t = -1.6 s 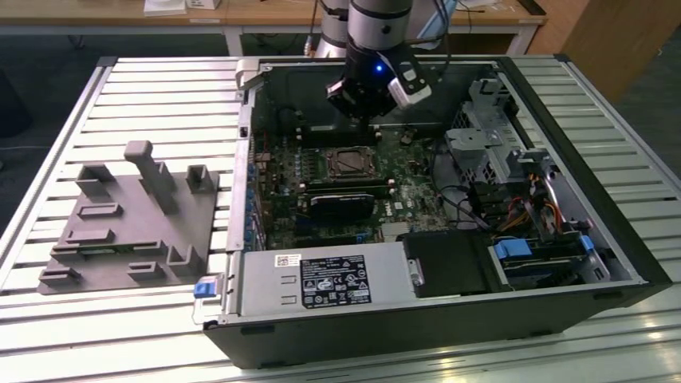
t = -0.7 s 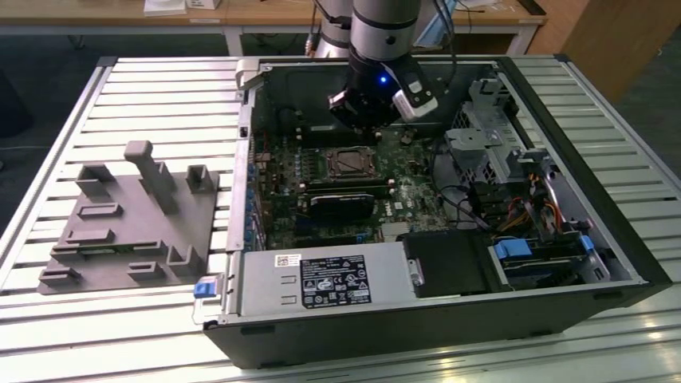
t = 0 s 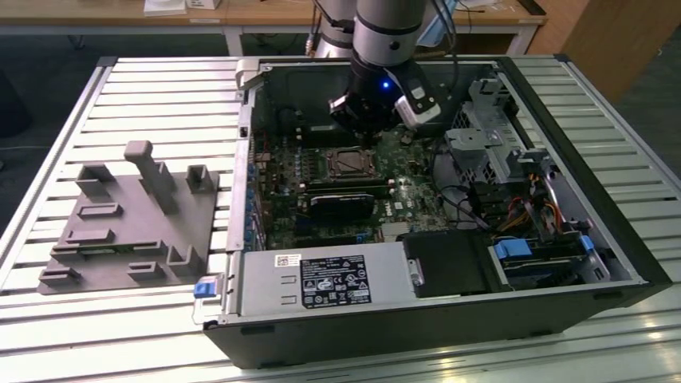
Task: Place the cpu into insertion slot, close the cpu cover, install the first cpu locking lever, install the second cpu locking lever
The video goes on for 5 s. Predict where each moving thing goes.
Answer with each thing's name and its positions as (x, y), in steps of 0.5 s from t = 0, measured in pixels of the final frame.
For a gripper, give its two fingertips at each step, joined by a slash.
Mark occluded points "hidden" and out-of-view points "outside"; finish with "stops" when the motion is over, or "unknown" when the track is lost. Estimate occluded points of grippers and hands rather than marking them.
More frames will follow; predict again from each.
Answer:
gripper: (364, 151)/(364, 151) (364, 154)/(364, 154) (364, 159)/(364, 159) (365, 165)/(364, 165) (363, 168)/(362, 168) (355, 171)/(354, 171) (349, 172)/(349, 173) (349, 173)/(348, 173) (347, 176)/(347, 176) (344, 178)/(344, 178) (344, 180)/(343, 180)

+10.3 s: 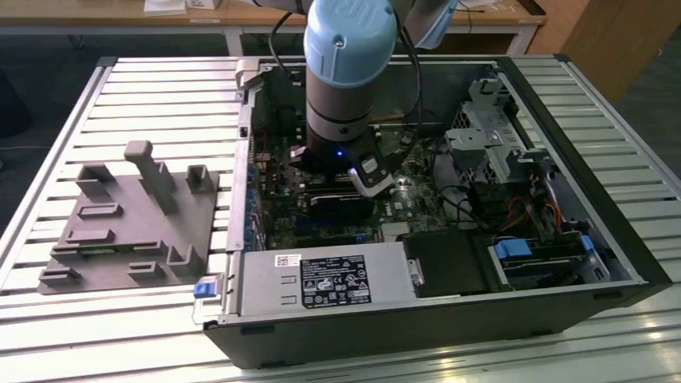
gripper: (330, 182)/(329, 182) (329, 182)/(329, 182) (329, 182)/(329, 182) (329, 182)/(329, 182) (329, 182)/(329, 182) (329, 181)/(329, 182) (328, 181)/(327, 181) (327, 180)/(327, 180) (327, 178)/(327, 178) (327, 173)/(327, 173) (327, 166)/(327, 166)

